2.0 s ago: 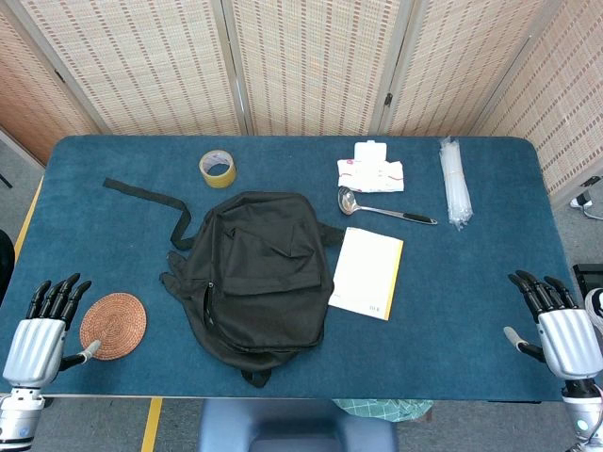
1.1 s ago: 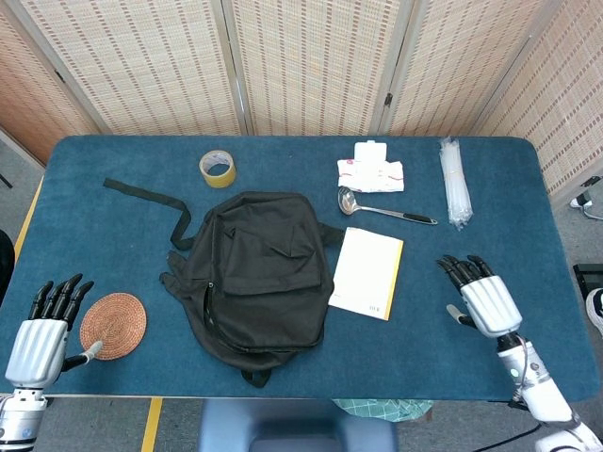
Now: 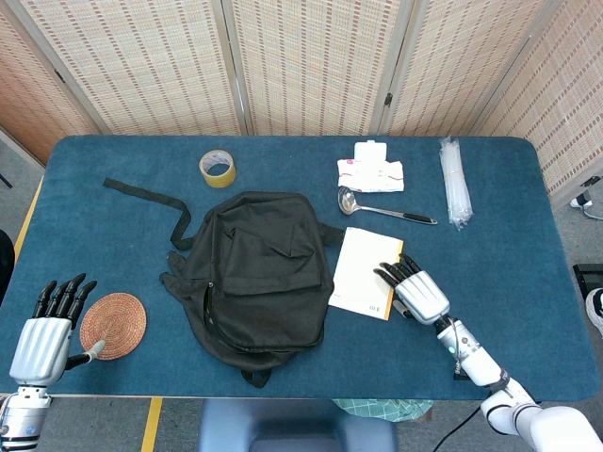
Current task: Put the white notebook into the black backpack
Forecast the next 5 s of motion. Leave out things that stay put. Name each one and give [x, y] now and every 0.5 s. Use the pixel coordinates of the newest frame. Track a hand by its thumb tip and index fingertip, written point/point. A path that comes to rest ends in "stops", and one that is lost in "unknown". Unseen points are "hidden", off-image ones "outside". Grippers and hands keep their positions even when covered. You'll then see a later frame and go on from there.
white notebook: [366, 273] [365, 272] [360, 267] [357, 263] [356, 260] [356, 260] [360, 258] [384, 243] [393, 238] [408, 236] [402, 242]
left robot hand: [104, 341]/[96, 281] [103, 342]/[95, 282] [102, 343]/[94, 283] [102, 343]/[94, 282] [103, 343]/[95, 282] [103, 342]/[97, 282] [110, 337]/[105, 277] [127, 326]/[130, 266] [161, 318]/[176, 265] [206, 336]/[226, 291] [232, 354]/[256, 312]
right robot hand: [392, 300]/[374, 270] [386, 298]/[367, 270] [378, 295]/[360, 271] [371, 292]/[353, 269] [366, 288]/[350, 271] [365, 286]/[354, 274] [373, 285]/[370, 279] [402, 276]/[401, 271] [418, 276]/[415, 268] [429, 281]/[416, 260] [423, 284]/[411, 264]

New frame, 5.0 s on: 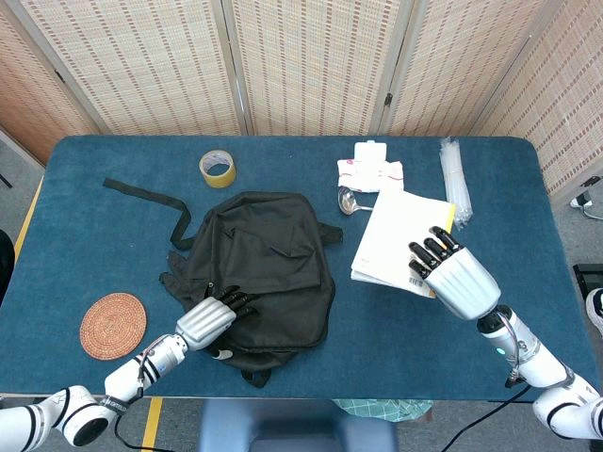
white notebook: [402, 242] [407, 241] [403, 241] [380, 270] [348, 313] [309, 341] [281, 337] [267, 316] [261, 299] [260, 291] [263, 291]
left robot hand: [232, 354]/[256, 312] [246, 341]/[261, 302] [253, 327]/[260, 303] [243, 297]/[251, 266] [240, 257]/[242, 231] [246, 234]/[246, 211] [251, 230]/[248, 206] [250, 229]/[246, 206] [247, 231]/[244, 207] stops
right robot hand: [423, 284]/[411, 264] [427, 282]/[415, 261] [424, 282]/[413, 261] [409, 308]/[396, 293] [384, 344]/[370, 336] [342, 357]/[328, 356] [305, 347]/[292, 346] [283, 329]/[272, 327] [272, 314]/[261, 309] [265, 310]/[253, 299] [263, 311]/[243, 291]

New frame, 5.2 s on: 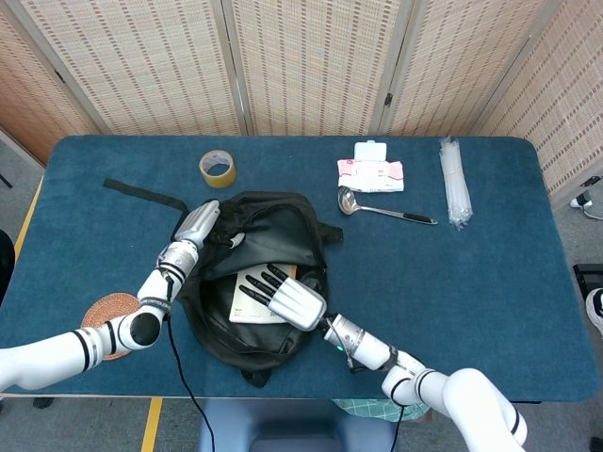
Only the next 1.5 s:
left robot hand: [243, 234]/[240, 211] [240, 239]/[235, 215] [228, 249]/[219, 222] [195, 249]/[188, 216]
right robot hand: [263, 311]/[239, 287] [300, 315]/[275, 289] [380, 310]/[355, 275] [432, 303]/[411, 255]

